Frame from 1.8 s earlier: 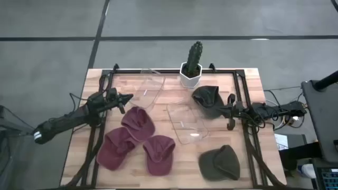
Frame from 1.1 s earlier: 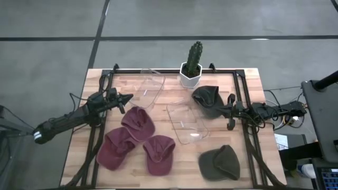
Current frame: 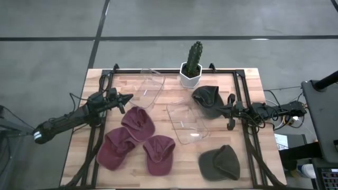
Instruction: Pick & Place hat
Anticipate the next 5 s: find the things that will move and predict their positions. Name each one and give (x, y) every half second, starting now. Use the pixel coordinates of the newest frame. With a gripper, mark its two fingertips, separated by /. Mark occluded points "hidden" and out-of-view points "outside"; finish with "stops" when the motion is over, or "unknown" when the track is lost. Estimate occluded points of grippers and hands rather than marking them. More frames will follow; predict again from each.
robot's left gripper: (133, 96)/(133, 96) (133, 96)/(133, 96) (133, 96)/(133, 96) (133, 96)/(133, 96) (133, 96)/(133, 96) (133, 96)/(133, 96) (133, 95)/(133, 95) (132, 94)/(132, 94) (130, 90)/(130, 90) stops
robot's right gripper: (214, 109)/(214, 109) (214, 109)/(214, 109) (214, 109)/(214, 109) (214, 109)/(214, 109) (214, 109)/(214, 109) (215, 107)/(215, 107) (222, 95)/(222, 95) (220, 97)/(220, 97) (216, 102)/(216, 102) (216, 99)/(216, 99) (214, 101)/(214, 101)

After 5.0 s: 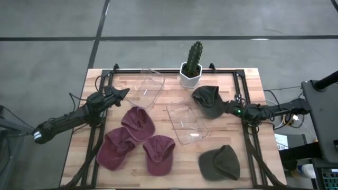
robot's right gripper: (214, 101)/(214, 101) (212, 103)/(212, 103) (212, 104)/(212, 104) (211, 102)/(211, 104) (226, 101)/(231, 102) (224, 104)/(228, 105) (221, 105)/(225, 106) (222, 108)/(226, 109) (220, 110)/(223, 111) (219, 109)/(219, 109) (215, 106)/(215, 106)

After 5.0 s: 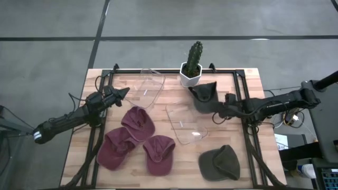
charcoal baseball cap: (204, 97) (201, 93) (185, 103) (185, 113) (186, 120) (188, 120) (189, 121) (184, 123) stops
clear plastic tray: (186, 123) (184, 123) (184, 123) (188, 126) (191, 129) (192, 129) (191, 130) (186, 129) stops
robot's right gripper: (215, 106)/(215, 106) (214, 102)/(214, 102) (202, 110)/(202, 110) (194, 123)/(194, 123) (203, 125)/(203, 125) (207, 124)/(207, 124) (202, 130)/(204, 129) (201, 130)/(207, 127) (206, 131)/(210, 127) (216, 147)/(217, 141) (213, 153)/(213, 147)

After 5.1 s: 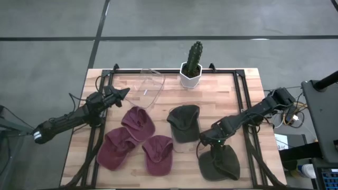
dark olive baseball cap: (220, 164) (220, 164) (222, 164) (227, 164) (222, 165) (215, 155) (207, 145) (206, 144) (205, 143) (203, 141) (203, 126)
robot's left gripper: (130, 89)/(130, 89) (130, 89)/(130, 89) (129, 85)/(129, 85) (131, 91)/(131, 91) (148, 91)/(148, 90) (174, 111)/(174, 113) (189, 120)/(189, 122) (190, 121)/(191, 123) (190, 122)/(191, 123) (190, 123)/(190, 123) (191, 110)/(191, 110)
robot's right gripper: (214, 153)/(214, 148) (218, 152)/(218, 150) (224, 151)/(224, 151) (228, 150)/(228, 150) (225, 151)/(225, 151) (222, 141)/(222, 141) (215, 131)/(215, 131) (215, 132)/(215, 132) (212, 132)/(212, 132) (209, 129)/(210, 127) (217, 126)/(219, 122)

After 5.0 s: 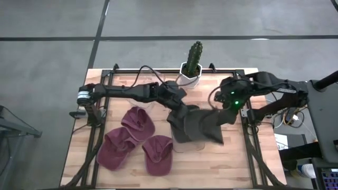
dark olive baseball cap: (203, 126) (210, 80) (213, 58) (215, 58) (213, 65) (209, 75) (205, 85) (196, 101) (187, 119) (183, 126) (183, 126)
robot's left gripper: (191, 110)/(191, 110) (194, 71)/(194, 71) (189, 56)/(189, 56) (189, 57)/(189, 57) (191, 60)/(191, 60) (187, 63)/(188, 65) (171, 59)/(172, 62) (157, 58)/(157, 62) (154, 56)/(156, 60) (152, 53)/(155, 57) (152, 52)/(154, 57)
robot's right gripper: (217, 126)/(219, 122) (218, 104)/(220, 105) (217, 79)/(220, 79) (210, 76)/(213, 76) (212, 75)/(212, 75) (222, 73)/(222, 73) (216, 97)/(216, 97) (202, 120)/(202, 120) (197, 131)/(197, 131) (196, 133)/(197, 132) (198, 139)/(204, 136)

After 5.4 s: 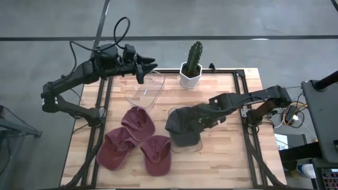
charcoal baseball cap: (184, 125) (184, 125) (184, 125) (184, 125) (184, 125) (184, 125) (184, 125) (184, 124) (184, 122) (184, 120) (184, 118)
dark olive baseball cap: (183, 127) (183, 127) (183, 127) (183, 127) (183, 127) (183, 127) (183, 127) (183, 126) (183, 123) (183, 121) (183, 119)
clear plastic tray: (185, 130) (185, 130) (185, 130) (185, 130) (185, 130) (185, 130) (185, 130) (185, 129) (185, 126) (185, 124) (185, 122)
maroon baseball cap: (156, 155) (156, 155) (156, 155) (156, 155) (156, 155) (156, 155) (156, 155) (156, 155) (155, 154) (150, 146) (146, 138)
robot's left gripper: (153, 58)/(155, 63) (152, 83)/(153, 86) (148, 102)/(149, 106) (150, 104)/(151, 108) (147, 103)/(148, 106) (142, 100)/(142, 103) stops
robot's right gripper: (198, 132)/(204, 129) (200, 140)/(206, 136) (184, 133)/(189, 129) (167, 124)/(171, 120) (161, 122)/(165, 119) (163, 144)/(167, 142) (172, 166)/(178, 165) (174, 175)/(181, 174) (166, 169)/(172, 169) (164, 162)/(168, 162) (158, 158)/(158, 158)

